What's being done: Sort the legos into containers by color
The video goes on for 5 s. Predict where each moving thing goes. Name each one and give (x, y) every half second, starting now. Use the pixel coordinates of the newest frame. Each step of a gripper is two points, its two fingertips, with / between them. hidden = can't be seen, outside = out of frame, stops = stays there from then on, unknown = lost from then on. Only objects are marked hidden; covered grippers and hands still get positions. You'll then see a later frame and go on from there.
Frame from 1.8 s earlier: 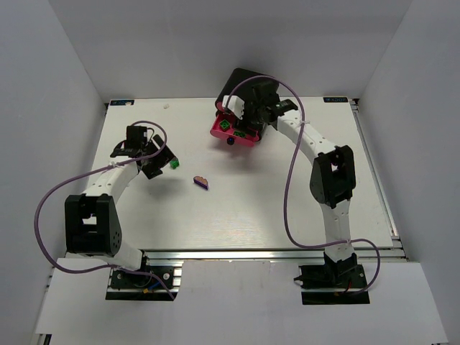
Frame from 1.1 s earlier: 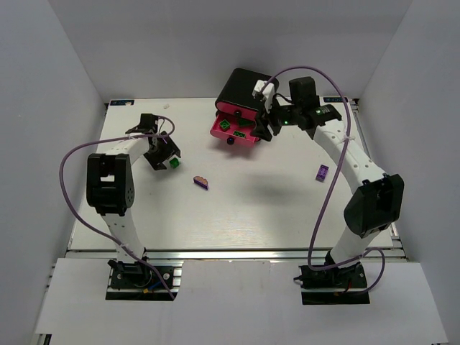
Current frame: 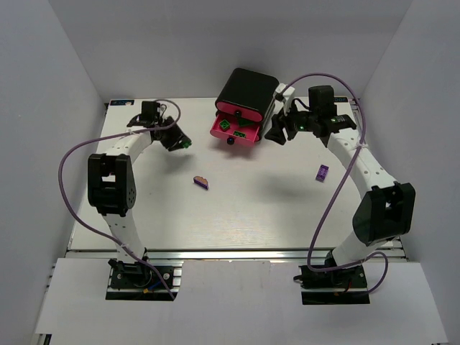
small green lego brick: (186, 144) (218, 124) (232, 115) (229, 123) (227, 129) hidden hidden hidden hidden hidden hidden
pink drawer with black knob: (236, 129) (236, 129) (236, 129) (236, 129) (236, 129) (236, 129) (238, 123) (240, 119) stops
robot's left gripper: (185, 146)/(191, 141) (225, 108)/(230, 103) (230, 119)/(235, 114) (229, 122)/(237, 115) (226, 122)/(226, 121) (188, 138)/(199, 129) (181, 149)/(194, 138) (183, 153)/(195, 141) (205, 146)/(210, 139) (230, 149)/(236, 141) (234, 143)/(240, 135)
robot's right gripper: (264, 136)/(272, 125) (269, 140)/(277, 130) (271, 139)/(280, 129) (271, 139)/(280, 129) (264, 142)/(264, 141) (237, 158)/(237, 158) (245, 137)/(245, 137) (246, 125)/(246, 125) (244, 137)/(246, 132) (268, 144)/(268, 144) (276, 138)/(276, 138)

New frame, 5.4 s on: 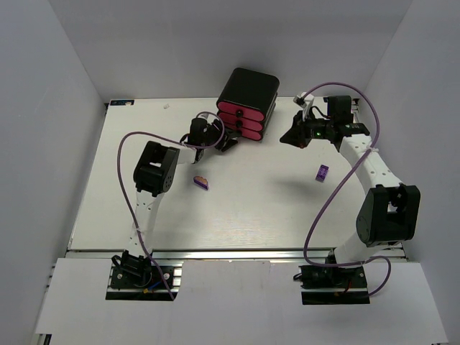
purple rectangular lego brick: (322, 172) (322, 172) (322, 172) (322, 172) (322, 172) (322, 172) (298, 158) (244, 129) (234, 147) stops
purple and orange rounded lego: (201, 183) (201, 183) (201, 183) (201, 183) (201, 183) (201, 183) (201, 183) (201, 183) (201, 183) (207, 169) (219, 148)
pink drawer with black knob: (241, 128) (241, 128) (238, 134) (235, 143) stops
robot's left gripper: (237, 141)/(241, 134) (239, 137)/(241, 132) (232, 153)/(234, 148) (226, 159)/(234, 146) (204, 153)/(218, 140) (175, 163)/(190, 148) (181, 179)/(192, 166) (189, 187)/(200, 171) (193, 189)/(203, 176) (203, 184)/(207, 180) (222, 134)/(224, 130)
robot's right gripper: (280, 139)/(280, 139) (282, 140)/(283, 139) (282, 150)/(286, 145) (293, 156)/(305, 151) (309, 169)/(331, 170) (313, 173)/(327, 175) (293, 162)/(299, 159) (245, 131)/(248, 124) (241, 141)/(248, 128) (254, 140)/(263, 126) (270, 149)/(280, 139)

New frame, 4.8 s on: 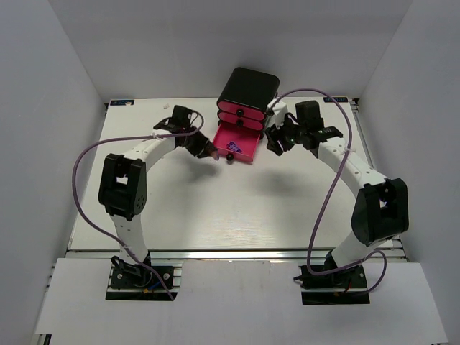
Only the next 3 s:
purple and orange rounded lego: (214, 154) (227, 138) (231, 136) (230, 134) hidden hidden hidden
pink drawer with black knob: (235, 143) (235, 143) (235, 144) (236, 140) (240, 131) (243, 125) (243, 124)
robot's left gripper: (213, 154)/(217, 150) (225, 142)/(232, 130) (215, 128)/(226, 112) (178, 151)/(191, 135) (170, 159)/(184, 143) (168, 160)/(181, 144) (173, 157)/(186, 144)
robot's right gripper: (267, 147)/(276, 137) (268, 151)/(280, 138) (247, 160)/(247, 160) (238, 162)/(238, 162) (244, 139)/(244, 139) (250, 132)/(250, 132) (239, 143)/(252, 125)

